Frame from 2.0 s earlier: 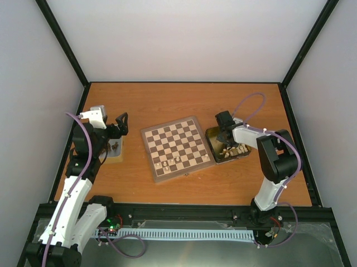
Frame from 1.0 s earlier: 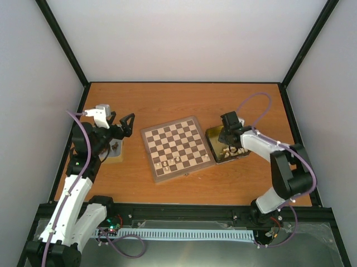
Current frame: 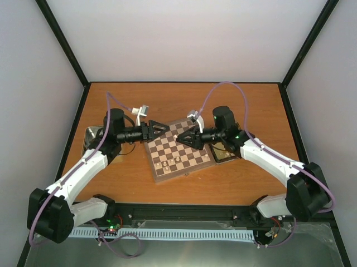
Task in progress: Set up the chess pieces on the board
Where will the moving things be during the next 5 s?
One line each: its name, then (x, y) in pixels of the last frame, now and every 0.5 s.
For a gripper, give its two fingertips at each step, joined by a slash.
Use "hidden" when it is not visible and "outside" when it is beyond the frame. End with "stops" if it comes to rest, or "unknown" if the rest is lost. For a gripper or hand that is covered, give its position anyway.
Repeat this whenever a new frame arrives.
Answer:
white pawn: (176, 137) (173, 140) (172, 140) (172, 140) hidden hidden hidden hidden hidden hidden (184, 158)
robot's left gripper: (165, 132)/(169, 129) (170, 138)/(173, 134) (171, 140)/(173, 137) (172, 139)/(172, 138) (163, 139)/(164, 138) (186, 146)/(187, 147) (183, 153)/(184, 154) (184, 155)/(186, 156) (184, 156)/(186, 157) (182, 154)/(187, 157) (178, 136)/(184, 139)
robot's right gripper: (177, 140)/(178, 138) (175, 143)/(175, 142) (172, 142)/(173, 140) (171, 143)/(173, 139) (180, 144)/(189, 137) (218, 129)/(233, 130) (236, 133)/(251, 138) (233, 134)/(248, 139) (232, 134)/(247, 139) (231, 134)/(246, 139) (230, 136)/(241, 139)

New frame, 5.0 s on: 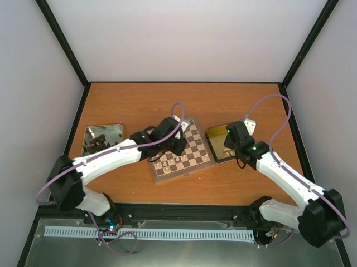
robot's left gripper: (181, 140)/(186, 143) (157, 120)/(168, 125) (153, 121)/(166, 126) (152, 121)/(165, 126) stops
robot's right gripper: (231, 135)/(243, 139) (231, 131)/(237, 133) (232, 126)/(236, 128) (233, 129)/(237, 130) (233, 127)/(235, 128) (233, 134)/(235, 134) (229, 136)/(235, 137) (231, 134)/(234, 135) (231, 135)/(234, 135) (231, 134)/(233, 135) (213, 128)/(215, 128)

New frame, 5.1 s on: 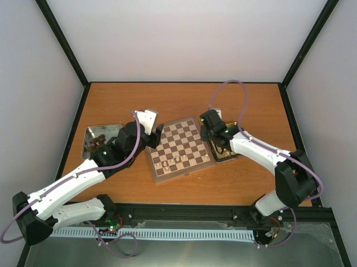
robot's left gripper: (149, 120)/(162, 125) (143, 117)/(157, 121) (143, 117)/(157, 121) (143, 117)/(156, 121) (142, 117)/(156, 121) (138, 116)/(153, 119) (123, 109)/(140, 109) (125, 111)/(142, 111) stops
robot's right gripper: (208, 130)/(210, 130) (188, 148)/(190, 147) (188, 154)/(189, 154) (189, 155)/(191, 154) (188, 152)/(194, 151) (201, 139)/(210, 139) (226, 139)/(236, 142) (224, 144)/(231, 145) (224, 149)/(232, 150) (225, 152)/(233, 153) (225, 153)/(227, 153)

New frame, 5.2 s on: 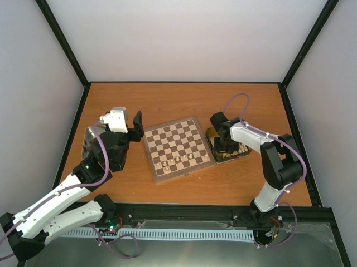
robot's right gripper: (224, 151)/(227, 151) (224, 140)/(226, 140) (205, 139)/(208, 139) (199, 150)/(203, 150) (197, 149)/(202, 148) (198, 149)/(200, 149) (198, 159)/(199, 158) (197, 158)/(200, 158) (198, 152)/(205, 151) (224, 141)/(232, 141) (227, 146)/(235, 146)

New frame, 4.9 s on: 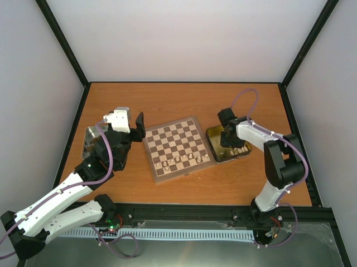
white rook: (231, 152) (231, 151) (230, 147) (227, 145) (220, 143) (213, 140) (202, 139) (198, 134) (196, 132) (191, 136) (187, 140)
robot's left gripper: (124, 112)/(142, 113) (125, 112)/(143, 113) (125, 112)/(143, 113) (126, 112)/(144, 114) (148, 117)/(164, 122) (177, 130)/(190, 137) (186, 137)/(196, 141) (188, 134)/(196, 137) (191, 134)/(196, 136) (192, 135)/(193, 135) (173, 151)/(175, 152)
robot's right gripper: (228, 144)/(236, 144) (227, 144)/(232, 144) (227, 141)/(232, 141) (229, 139)/(230, 139) (229, 127)/(231, 128) (222, 128)/(223, 129) (206, 132)/(207, 133) (200, 129)/(200, 131) (198, 126)/(198, 129) (198, 127)/(198, 130) (209, 121)/(211, 123)

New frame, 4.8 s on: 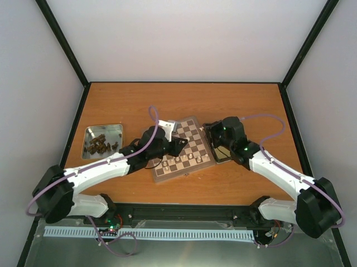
white rook: (187, 140) hidden hidden hidden hidden (160, 172) stops
robot's left gripper: (185, 141)/(187, 141) (156, 170)/(158, 170) (154, 177)/(156, 177) (157, 176)/(159, 176) (158, 172)/(161, 173) (157, 169)/(163, 171) (154, 151)/(164, 154) (159, 145)/(170, 147) stops
robot's right gripper: (204, 124)/(204, 127) (215, 126)/(217, 127) (215, 127)/(217, 128) (214, 128)/(217, 130) (214, 130)/(217, 132) (213, 130)/(217, 132) (218, 137)/(225, 140) (228, 130)/(236, 132) (222, 125)/(234, 121) (221, 125)/(230, 118) (219, 127)/(227, 119)

